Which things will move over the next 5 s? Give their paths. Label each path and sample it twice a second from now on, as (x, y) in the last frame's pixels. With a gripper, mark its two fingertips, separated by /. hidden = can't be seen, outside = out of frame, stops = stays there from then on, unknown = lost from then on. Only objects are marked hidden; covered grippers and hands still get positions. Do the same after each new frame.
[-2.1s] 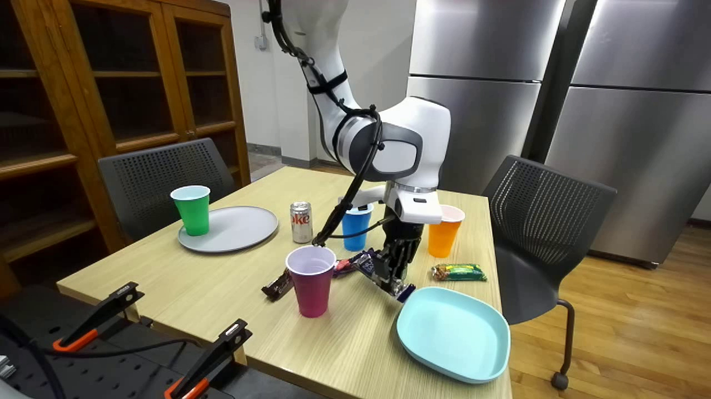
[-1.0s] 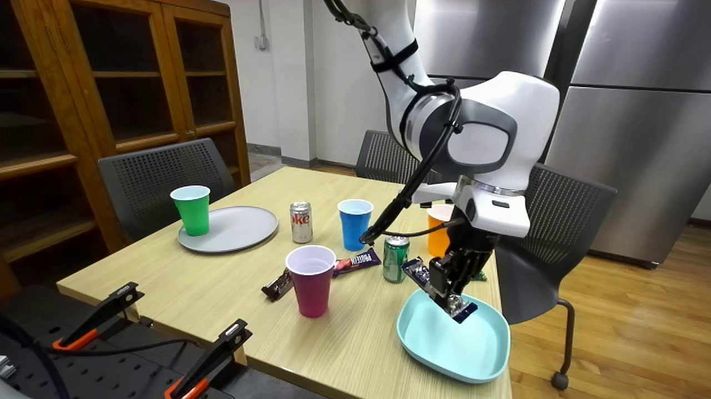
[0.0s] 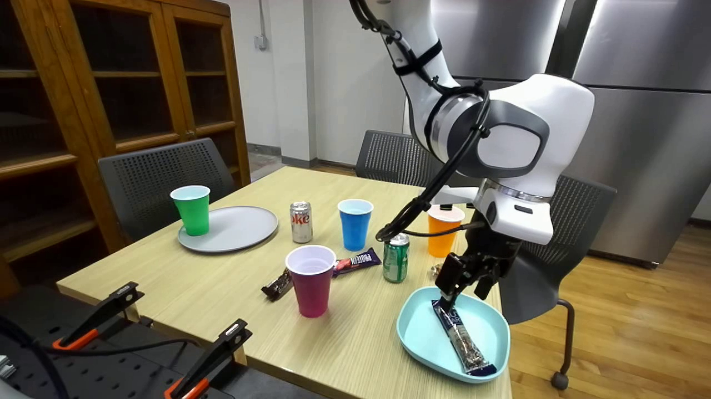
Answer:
purple plastic cup: (311, 282) (311, 282) (311, 282) (311, 282) (311, 282) (311, 282) (311, 282) (311, 282) (312, 281) (306, 267) (294, 245)
gripper: (448, 313)/(478, 300) (420, 290)/(449, 277) (385, 264)/(407, 251) (355, 247)/(370, 235) (332, 243)/(346, 231) (321, 252)/(334, 239) (317, 268)/(328, 255) (320, 271)/(324, 265) (318, 270)/(318, 270) (311, 253)/(311, 253) (299, 235)/(300, 235)

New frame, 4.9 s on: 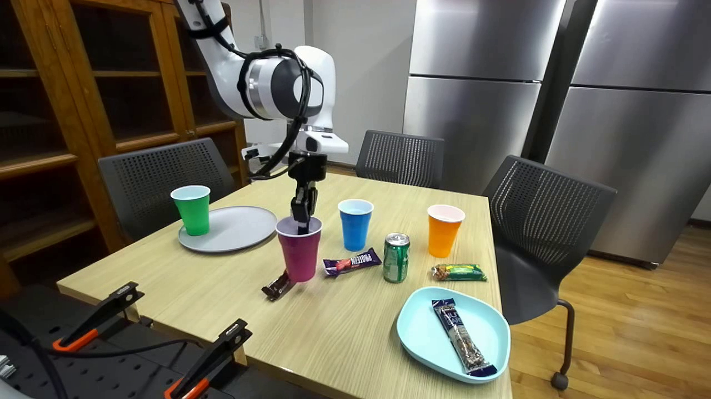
purple plastic cup: (299, 248) (281, 238) (261, 226) (246, 217) (228, 209) (216, 210) (215, 213) (218, 215) (218, 221) stops
gripper: (304, 238)/(304, 237) (284, 228)/(285, 227) (264, 217)/(264, 217) (250, 207)/(250, 207) (233, 201)/(233, 200) (222, 202)/(222, 202) (223, 205)/(223, 205) (227, 206)/(227, 206) (227, 212)/(228, 212) (226, 215)/(230, 214) (220, 212)/(234, 206)

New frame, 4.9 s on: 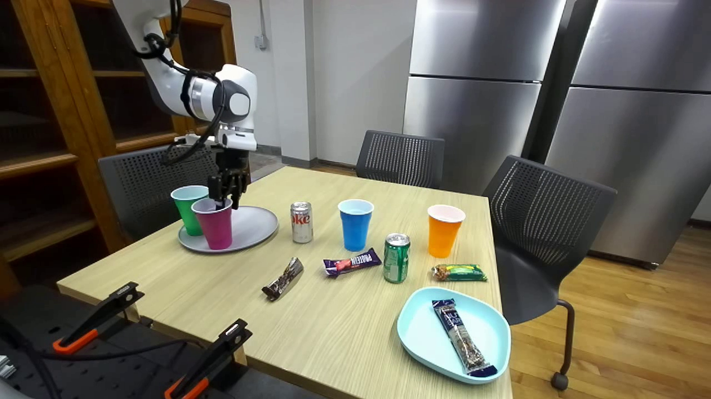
gripper: (222, 214)/(233, 209) (216, 197)/(234, 192) (226, 179)/(245, 175) (253, 178)/(272, 173) (275, 184)/(294, 179) (280, 192)/(298, 187) (285, 192)/(302, 186) (312, 189)/(329, 179) (330, 196)/(347, 186) (335, 209)/(353, 199) (337, 220)/(355, 209)

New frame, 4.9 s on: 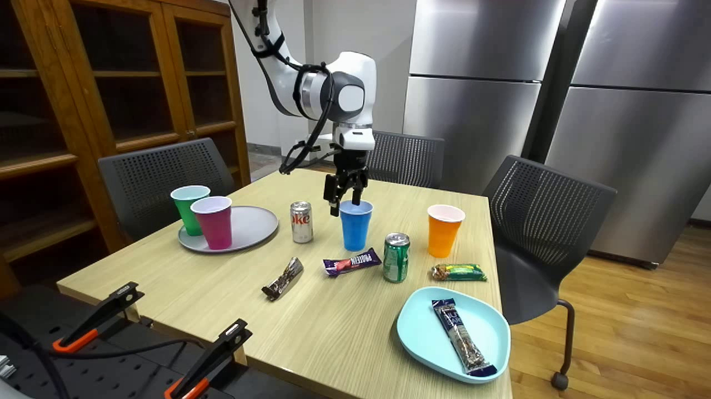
blue plastic cup: (355, 225) (355, 225) (356, 225) (358, 216) (349, 200) (320, 178) (292, 158) (271, 166) (252, 173) (245, 180) (241, 188)
gripper: (337, 216)/(355, 206) (337, 224)/(354, 214) (343, 224)/(350, 219) (348, 221)/(349, 220) (351, 189)/(351, 189) (322, 158)/(323, 158) (285, 157)/(285, 157) (261, 163)/(261, 162) (245, 171)/(246, 170) (237, 178)/(237, 177) (234, 186)/(235, 185)

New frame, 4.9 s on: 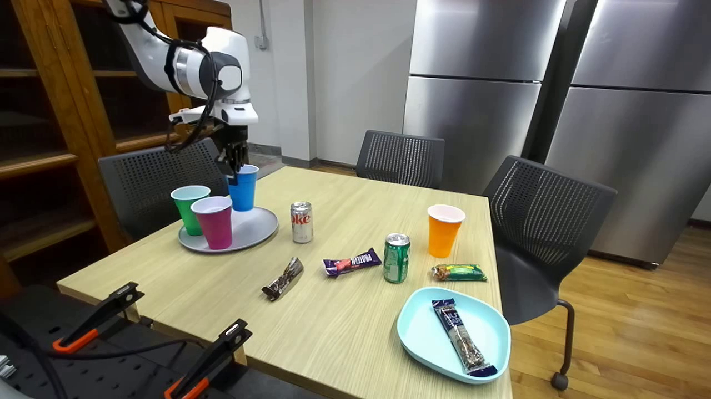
blue plastic cup: (241, 187) (241, 190) (241, 193) (241, 198) stops
gripper: (234, 185)/(235, 184) (235, 188)/(236, 188) (235, 191)/(235, 190) (235, 194)/(236, 194) (234, 198)/(237, 195) (232, 198)/(241, 187) (232, 196)/(244, 182) (233, 189)/(246, 175) (236, 173)/(249, 158) (250, 160)/(263, 145) (268, 161)/(282, 145)

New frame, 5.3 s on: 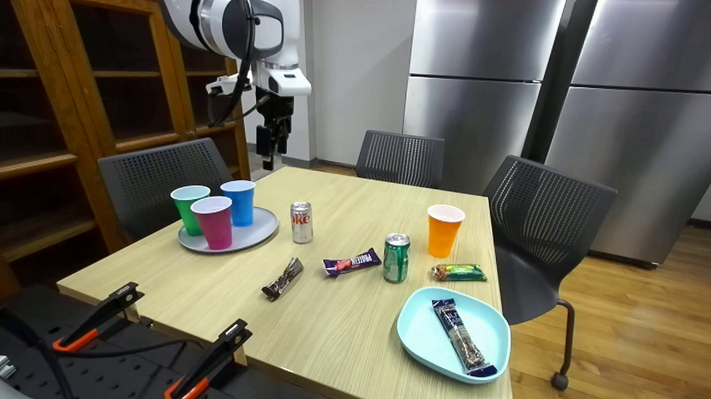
brown wrapped candy bar: (283, 279) (283, 279) (283, 279) (283, 279) (283, 279) (283, 279) (283, 279) (283, 279) (288, 282) (289, 281) (299, 269)
gripper: (271, 170)/(281, 155) (293, 201)/(288, 186) (308, 222)/(287, 212) (303, 249)/(275, 245) (302, 262)/(273, 259) (302, 263)/(274, 260) (302, 273)/(273, 269) (305, 282)/(274, 277) (300, 286)/(280, 283) (293, 287)/(288, 286) (301, 278)/(296, 278)

